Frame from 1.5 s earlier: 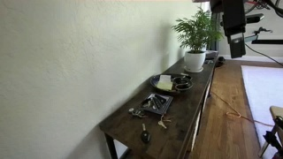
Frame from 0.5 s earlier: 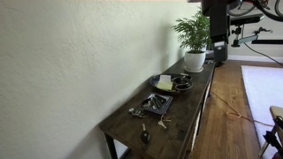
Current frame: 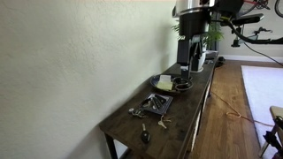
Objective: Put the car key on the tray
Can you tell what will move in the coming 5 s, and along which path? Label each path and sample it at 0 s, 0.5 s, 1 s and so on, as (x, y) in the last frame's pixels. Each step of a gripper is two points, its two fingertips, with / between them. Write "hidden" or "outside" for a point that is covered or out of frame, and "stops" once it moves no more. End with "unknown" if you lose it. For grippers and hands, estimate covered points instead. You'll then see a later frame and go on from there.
gripper: (194, 71)/(185, 77) (184, 78)/(173, 87) (183, 78)/(171, 87) (178, 82)/(165, 90) (173, 89)/(157, 96) (167, 99)/(148, 105) (161, 110)/(141, 116) (160, 112)/(139, 117) (161, 117)/(141, 123) (158, 123)/(138, 129) (155, 131)/(139, 136)

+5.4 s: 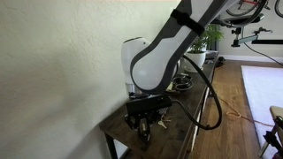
black car key: (145, 134) (144, 132) (142, 129) (144, 112) (149, 99) (151, 96) (151, 99) (149, 101) stops
gripper: (148, 132)/(140, 134) (144, 132)/(142, 133) (141, 125)/(139, 125) (143, 106)/(142, 107) (150, 94)/(148, 94) (153, 92)/(151, 92) (151, 94)/(150, 94) (149, 96)/(148, 96) (152, 97)/(143, 97) (154, 93)/(137, 95) (161, 90)/(141, 94)

